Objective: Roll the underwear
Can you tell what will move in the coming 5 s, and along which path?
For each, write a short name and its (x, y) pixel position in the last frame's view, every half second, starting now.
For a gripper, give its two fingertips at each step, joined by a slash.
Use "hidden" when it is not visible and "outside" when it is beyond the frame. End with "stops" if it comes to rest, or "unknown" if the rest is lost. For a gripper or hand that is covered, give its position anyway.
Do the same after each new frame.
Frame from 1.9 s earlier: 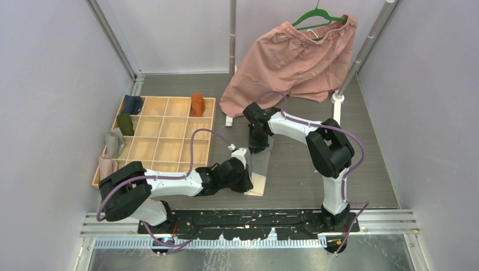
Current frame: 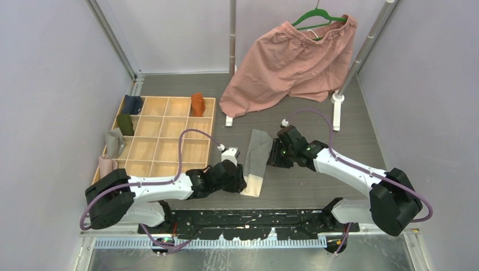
robot's left gripper: (240, 183)/(246, 184) (240, 183)/(245, 184) (237, 177)/(242, 177) (236, 165)/(244, 166) (250, 165)/(254, 167) (255, 173)/(255, 174) stops
robot's right gripper: (267, 163)/(273, 164) (261, 169)/(266, 171) (261, 163)/(265, 164) (268, 144)/(275, 144) (288, 132)/(308, 131) (281, 139)/(300, 134) (265, 162)/(276, 147) (269, 196)/(266, 178) (271, 193)/(263, 179) (266, 190)/(258, 180) (260, 188)/(257, 184)

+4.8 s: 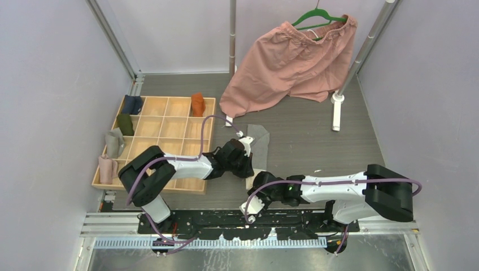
grey underwear with cream waistband: (257, 156) (257, 156) (257, 155) (257, 153) (257, 152) (256, 151) (255, 148) (255, 147) stops
robot's left gripper: (253, 174)/(253, 174) (254, 174)/(254, 174) (254, 174)/(254, 174) (254, 174)/(254, 174) (254, 174)/(254, 174) (248, 174)/(248, 174) (242, 180)/(242, 180) (244, 167)/(244, 167) (244, 167)/(244, 167) (250, 168)/(250, 168) (250, 164)/(250, 164)
robot's right gripper: (262, 189)/(257, 183) (257, 185)/(257, 185) (257, 182)/(257, 182) (259, 174)/(259, 174) (260, 170)/(260, 170) (259, 167)/(259, 167) (256, 163)/(256, 163) stops

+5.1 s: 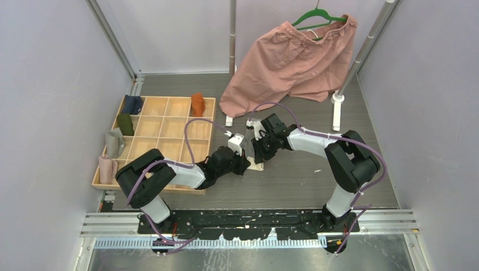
robot's right gripper: (256, 162)/(256, 162) (255, 163)/(257, 162) (258, 159)/(261, 157) (268, 153)/(270, 152) (249, 165)/(251, 165) (259, 166)/(260, 165) (269, 164)/(272, 163) (257, 158)/(265, 149) (258, 178)/(259, 164) (258, 171)/(258, 161) (261, 166)/(261, 160)

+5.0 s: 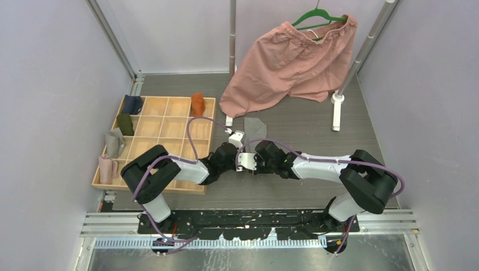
grey underwear with cream waistband: (254, 143) (252, 144) (254, 154) stops
robot's left gripper: (249, 161)/(249, 161) (244, 157)/(244, 157) (233, 149)/(233, 149) (226, 155)/(226, 155) (236, 163)/(236, 163) (240, 168)/(240, 168) stops
robot's right gripper: (261, 166)/(261, 160) (260, 164)/(260, 163) (254, 179)/(254, 178) (244, 186)/(245, 185) (246, 179)/(247, 179) (247, 178)/(247, 178) (248, 177)/(249, 177) (248, 176)/(249, 177) (247, 175)/(249, 176) (251, 171)/(256, 172) (250, 169)/(258, 167)

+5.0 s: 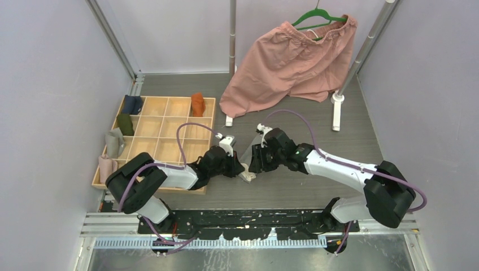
robot's left gripper: (244, 168)/(244, 168) (244, 167)/(244, 168) (244, 168)/(244, 168) (244, 168)/(244, 168) (243, 167)/(243, 167) (242, 167)/(242, 167) (242, 167)/(242, 167) (246, 159)/(246, 159) (245, 168)/(245, 168) (249, 176)/(249, 177) (248, 176)/(249, 176)
robot's right gripper: (250, 170)/(257, 168) (248, 175)/(256, 173) (245, 175)/(253, 173) (246, 177)/(250, 175) (245, 177)/(246, 176) (247, 173)/(248, 173) (248, 170)/(250, 170) (249, 171)/(250, 171) (255, 184)/(256, 184) (254, 184)/(257, 184) (254, 181)/(259, 181)

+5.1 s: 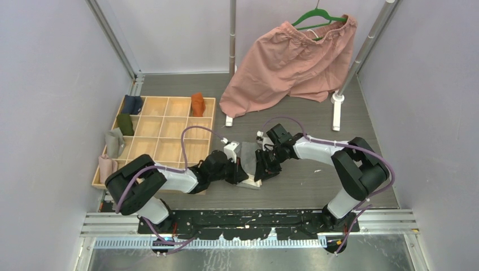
grey underwear with cream waistband: (250, 165) (250, 165) (249, 164) (249, 164) (249, 164) (249, 164) (249, 164) (250, 165) (249, 169) (248, 175) (249, 179)
robot's left gripper: (247, 175)/(247, 175) (247, 175)/(247, 175) (246, 175)/(246, 175) (245, 175)/(245, 175) (245, 175)/(245, 175) (245, 175)/(246, 175) (246, 174)/(246, 174) (245, 174)/(245, 174) (240, 171)/(240, 171) (233, 167)/(233, 167) (237, 173)/(237, 173)
robot's right gripper: (255, 180)/(260, 180) (259, 178)/(263, 178) (260, 177)/(265, 176) (264, 153)/(279, 146) (252, 189)/(255, 172) (255, 194)/(253, 182) (254, 188)/(252, 178) (253, 184)/(253, 182) (245, 196)/(246, 194) (241, 196)/(242, 195) (240, 189)/(241, 189)

